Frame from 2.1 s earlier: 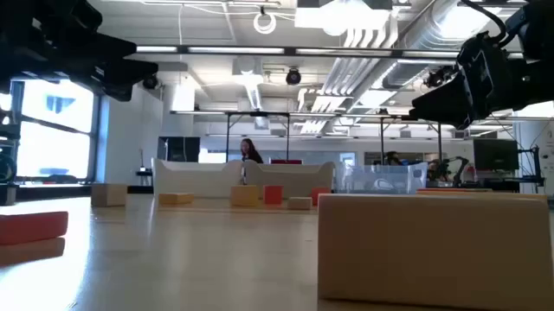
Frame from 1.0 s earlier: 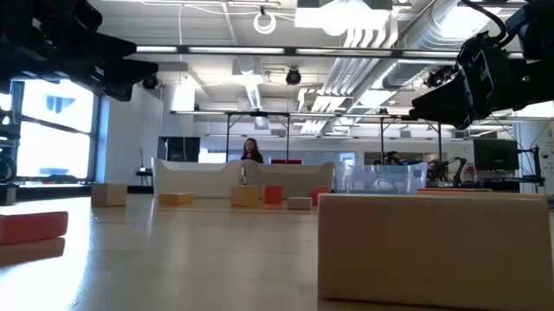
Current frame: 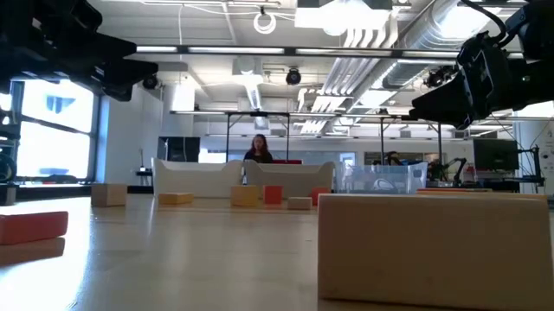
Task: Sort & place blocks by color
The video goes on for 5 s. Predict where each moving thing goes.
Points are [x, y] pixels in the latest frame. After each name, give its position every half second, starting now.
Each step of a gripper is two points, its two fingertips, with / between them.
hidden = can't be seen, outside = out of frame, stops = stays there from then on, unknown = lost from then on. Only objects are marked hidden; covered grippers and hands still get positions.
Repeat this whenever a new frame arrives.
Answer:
robot's left gripper: [158, 66]/[138, 49] [158, 66]/[138, 49] [158, 66]/[138, 49] [158, 66]/[137, 49] [158, 66]/[138, 49] [158, 66]/[138, 49] [158, 67]/[138, 48] [159, 64]/[140, 38] [170, 59]/[168, 38] [149, 92]/[161, 74] [120, 139]/[139, 128]

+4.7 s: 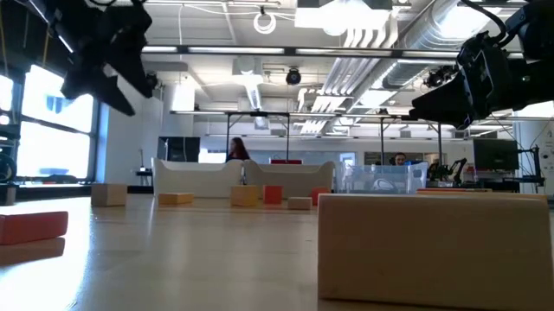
beige wooden block: [109, 194] [109, 194] [109, 194] [109, 194] [111, 194] [141, 170] [172, 146] [203, 122] [195, 132] [190, 150] [187, 161]
robot's left gripper: [134, 115]/[150, 100] [114, 152]/[133, 145] [104, 177]/[125, 175] [97, 195]/[116, 197] [105, 196]/[111, 197] [142, 184]/[147, 184] [187, 139]/[193, 135] [201, 126]/[207, 123] [194, 134]/[200, 131] [188, 161]/[195, 159] [191, 164]/[202, 160]
robot's right gripper: [412, 106]/[410, 115] [412, 106]/[410, 115] [412, 106]/[410, 115] [412, 108]/[410, 116] [413, 109]/[410, 117] [413, 110]/[410, 118] [413, 111]/[411, 119] [411, 103]/[409, 113] [409, 76]/[406, 90] [408, 66]/[406, 82] [408, 71]/[406, 87]

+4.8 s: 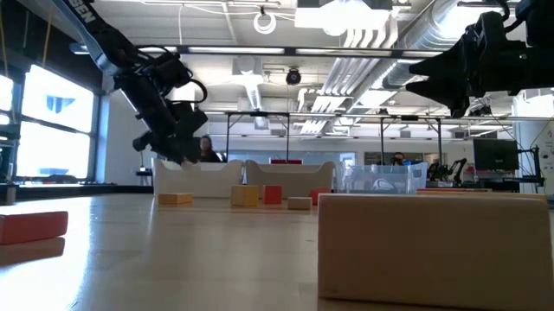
red rectangular block: [446, 198] [446, 198] [446, 198] [446, 198] [446, 198] [446, 198] [441, 195] [412, 175] [368, 138] [369, 128] [379, 136]
robot's left gripper: [186, 165]/[196, 162] [197, 154]/[208, 149] [193, 142]/[201, 139] [194, 129]/[200, 124] [197, 125]/[202, 119] [198, 124]/[204, 118] [198, 125]/[204, 118] [200, 124]/[206, 117] stops
robot's right gripper: [408, 71]/[406, 87] [408, 86]/[409, 99] [418, 101]/[422, 113] [417, 137]/[426, 147] [424, 170]/[434, 175] [430, 194]/[439, 195] [441, 211]/[445, 210] [403, 179]/[408, 182] [358, 139]/[364, 143] [363, 133]/[369, 135] [373, 136]/[379, 137]

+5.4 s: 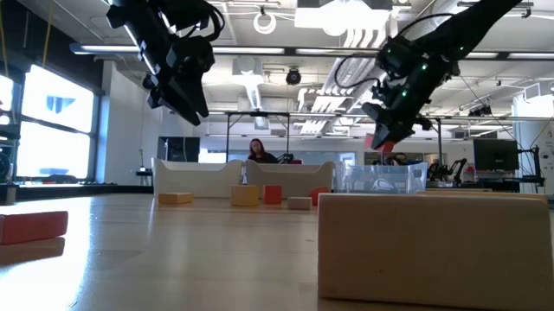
red rectangular block: [379, 143] [375, 164] [372, 177] [368, 186] stops
flat yellow-orange block: [176, 199] [176, 199] [176, 199] [176, 199] [176, 199] [178, 199] [181, 199] [187, 199] [227, 148] [253, 120] [257, 110]
robot's left gripper: [200, 124]/[207, 117] [187, 131]/[196, 123] [166, 152]/[177, 147] [165, 155]/[178, 150] [170, 169]/[184, 166] [171, 195]/[186, 194] [170, 204]/[184, 206] [177, 200]/[184, 201] [220, 153]/[226, 151] [248, 127]/[253, 124] [254, 107]/[259, 105]
robot's right gripper: [374, 151]/[380, 151] [372, 176]/[379, 176] [367, 177]/[376, 177] [365, 175]/[378, 175] [355, 152]/[368, 153] [345, 140]/[357, 142] [348, 143]/[359, 144] [346, 143]/[357, 143] [350, 125]/[360, 128] [346, 118]/[359, 123] [357, 125]/[371, 131]

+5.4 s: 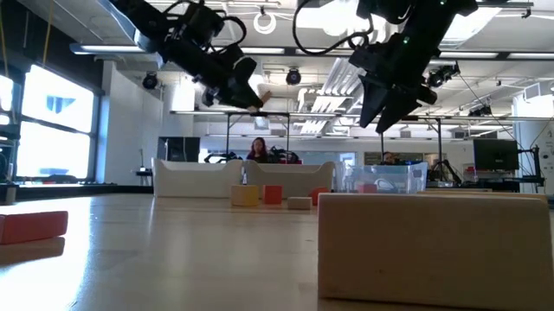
beige rectangular wooden block: hidden hidden hidden hidden hidden hidden hidden hidden [448, 192] [404, 161] [361, 114]
robot's left gripper: [256, 108]/[261, 106] [269, 141]/[274, 140] [272, 148]/[280, 147] [270, 147]/[280, 143] [269, 110]/[275, 102] [259, 99]/[263, 88] stops
robot's right gripper: [363, 128]/[378, 133] [368, 130]/[383, 135] [395, 139]/[409, 143] [441, 146]/[453, 145] [471, 168]/[480, 163] [461, 174]/[471, 169] [457, 179]/[467, 175] [466, 204]/[476, 199] [464, 201]/[469, 199] [408, 166]/[412, 168] [357, 109]/[360, 114]

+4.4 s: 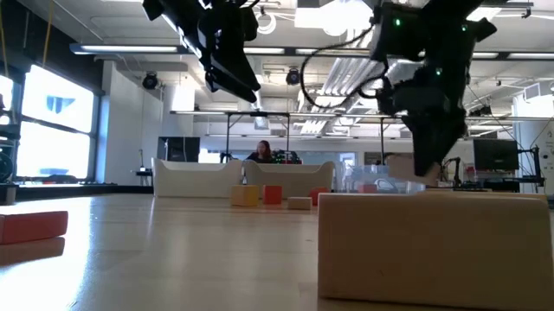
beige rectangular wooden block: [413, 170] [370, 123] [332, 82] [316, 63] [302, 46] [290, 54] [278, 76] [260, 100] [226, 126] [216, 153] [216, 163]
robot's left gripper: [256, 100]/[259, 90] [257, 99]/[259, 88] [268, 83]/[266, 73] [282, 62]/[276, 52] [291, 49]/[291, 32] [295, 42]/[295, 29] [289, 51]/[288, 44] [253, 102]/[255, 101] [223, 119]/[227, 120] [214, 147]/[219, 148] [212, 156]/[218, 157]
robot's right gripper: [419, 175]/[423, 176] [367, 120]/[370, 125] [338, 88]/[339, 94] [319, 69]/[319, 75] [305, 53]/[306, 60] [300, 48]/[301, 55] [302, 51]/[304, 61] [304, 66]/[311, 74] [308, 83]/[316, 92] [312, 110]/[322, 117] [313, 152]/[326, 154]

